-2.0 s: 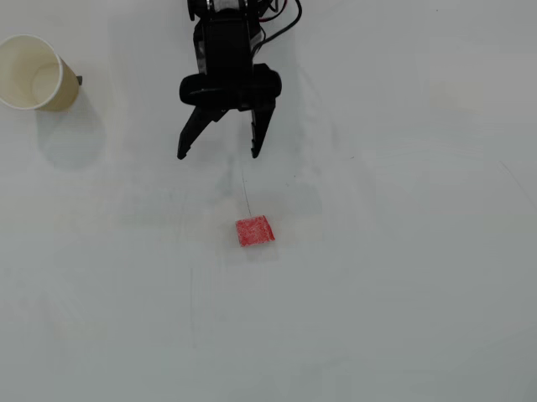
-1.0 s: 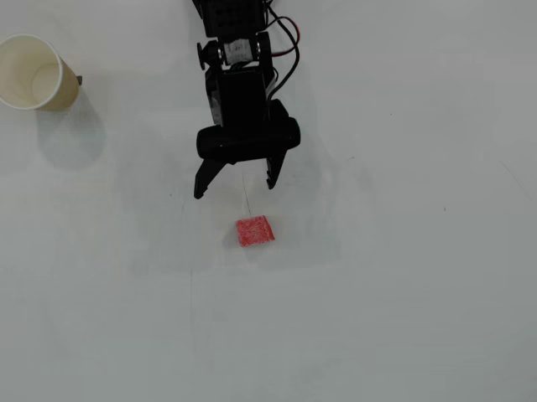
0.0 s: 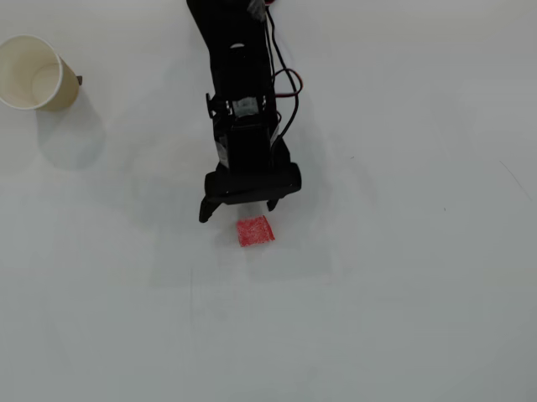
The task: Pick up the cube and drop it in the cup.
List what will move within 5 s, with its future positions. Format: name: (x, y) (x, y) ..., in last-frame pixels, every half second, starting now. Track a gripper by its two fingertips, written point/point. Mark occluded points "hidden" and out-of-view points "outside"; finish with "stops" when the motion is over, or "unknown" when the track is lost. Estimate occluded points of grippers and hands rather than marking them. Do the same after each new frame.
red cube: (254, 231) (254, 231) (254, 231) (254, 231) (254, 231) (251, 230) (247, 229) (246, 229) (246, 228) (246, 226) (244, 221)
gripper: (270, 215)/(209, 232) (270, 225)/(211, 242) (272, 236)/(213, 254) (273, 243)/(213, 260) (273, 241)/(214, 259) (269, 240)/(210, 256) (262, 232)/(203, 247) (262, 232)/(204, 247) (256, 235)/(231, 241) (255, 235)/(236, 240) (255, 235)/(236, 240)

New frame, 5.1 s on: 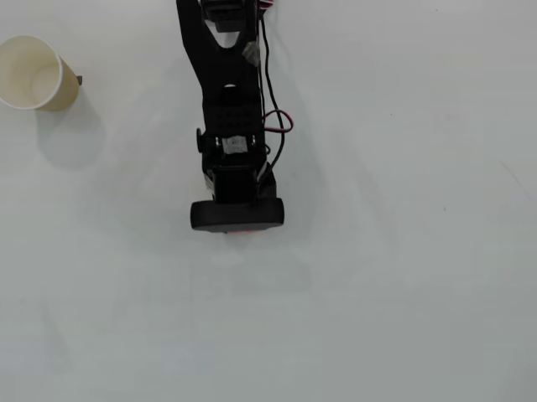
red cube: (243, 220) (222, 197) (184, 179) (128, 144) (80, 107) (44, 68) (35, 41) (49, 36) (57, 41) (59, 61) (44, 66)
beige paper cup: (36, 74) (36, 74) (36, 74) (36, 74) (36, 74) (36, 74) (36, 74) (36, 74) (36, 74) (33, 77) (24, 80)
gripper: (253, 232)/(234, 236) (237, 214)/(216, 216) (192, 204)/(170, 202) (130, 176)/(107, 167) (74, 139)/(54, 124) (33, 96)/(15, 77) (17, 63)/(2, 42) (40, 61)/(26, 41) (47, 63)/(33, 43) (54, 84)/(39, 66) (38, 90)/(23, 72)

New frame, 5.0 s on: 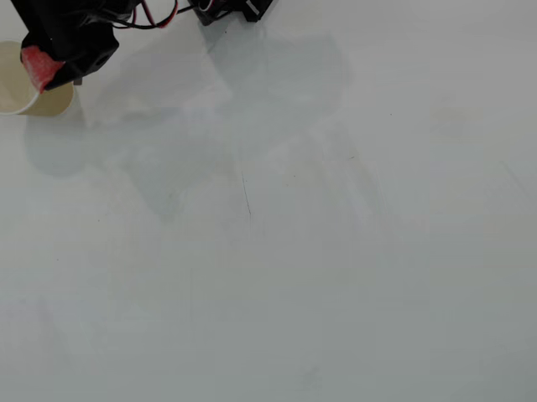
red cube: (44, 66) (28, 77) (8, 80) (4, 79) (1, 77) (0, 75) (0, 75) (1, 75) (8, 80) (39, 101) (39, 102)
beige paper cup: (24, 80) (17, 83) (33, 96) stops
gripper: (38, 90)/(23, 72) (23, 101)/(8, 84) (0, 105)/outside outside outside outside outside outside outside (4, 113)/outside (14, 127)/outside

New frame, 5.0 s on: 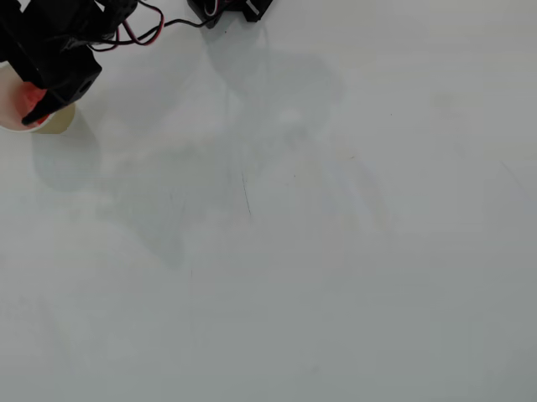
gripper: (14, 127)/outside (23, 139)/outside (89, 172)/(39, 148) (167, 184)/(159, 182) (222, 152)/(220, 152) (225, 131)/(225, 131) (228, 104)/(228, 104) (226, 104)/(226, 104) (226, 99)/(226, 99) stops

